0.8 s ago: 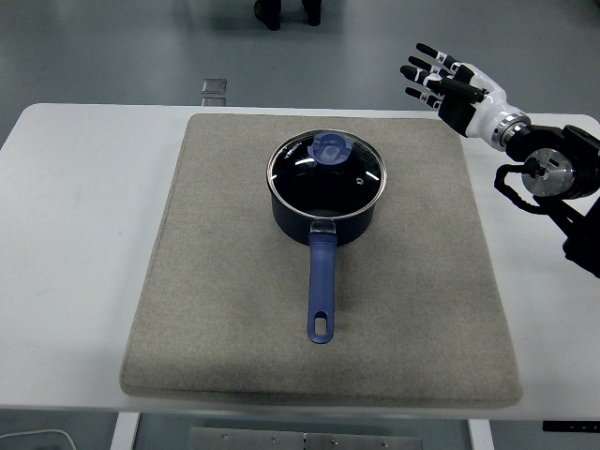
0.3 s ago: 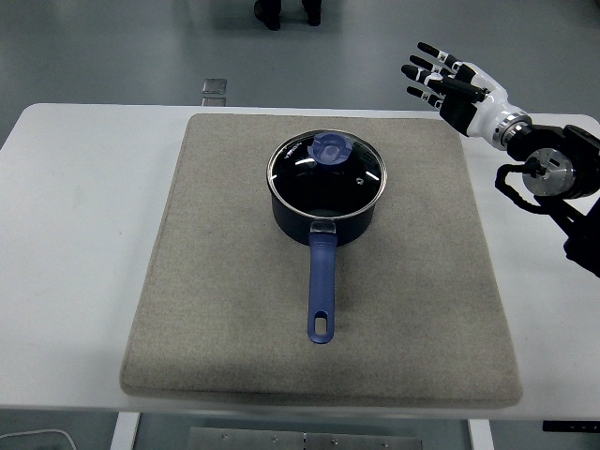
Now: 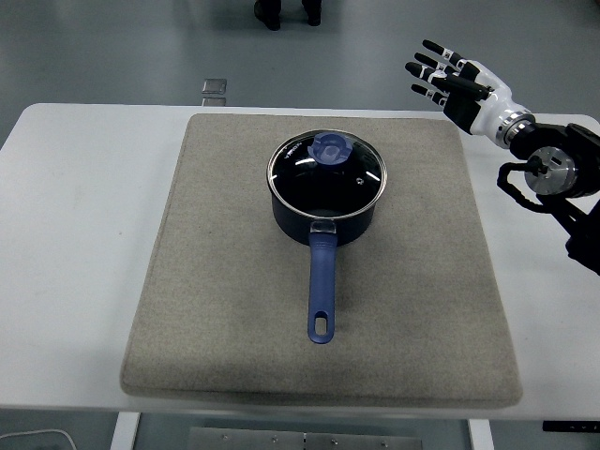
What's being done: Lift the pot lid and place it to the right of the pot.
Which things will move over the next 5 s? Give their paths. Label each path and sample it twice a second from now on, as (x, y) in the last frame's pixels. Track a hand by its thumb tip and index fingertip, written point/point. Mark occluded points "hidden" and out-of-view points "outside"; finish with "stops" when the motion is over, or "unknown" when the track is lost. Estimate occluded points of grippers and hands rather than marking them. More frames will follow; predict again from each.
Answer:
white and black robot hand: (407, 66)/(424, 42) (405, 66)/(421, 41) (402, 65)/(418, 39) (385, 74)/(400, 38) (373, 104)/(370, 48) (361, 133)/(334, 81) (350, 159)/(303, 112) (349, 167)/(303, 125) (345, 170)/(302, 139) (346, 170)/(305, 146) (345, 169)/(307, 147)

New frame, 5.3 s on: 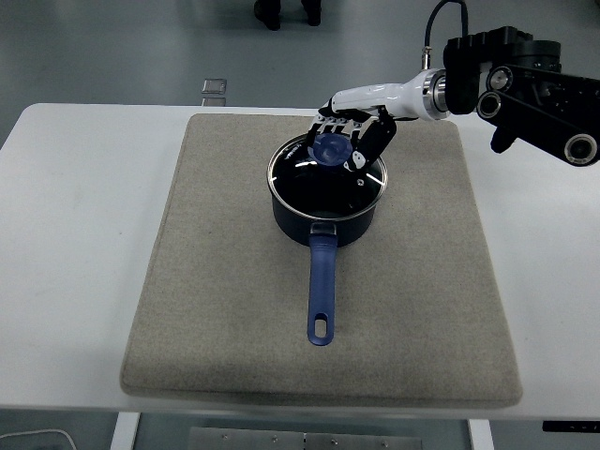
glass lid with blue knob: (327, 174) (325, 171) (334, 155) (385, 136) (433, 134) (446, 153) (440, 173) (431, 185) (426, 188) (422, 191) (422, 191)
white and black robot hand: (345, 169)/(307, 147) (342, 165)/(306, 143) (349, 147)/(312, 125) (399, 128)/(366, 103) (450, 127)/(421, 99) (464, 148)/(438, 119) (454, 170)/(432, 141) (441, 182)/(422, 153) (435, 186)/(417, 150) (429, 179)/(414, 130) (421, 147)/(417, 96)

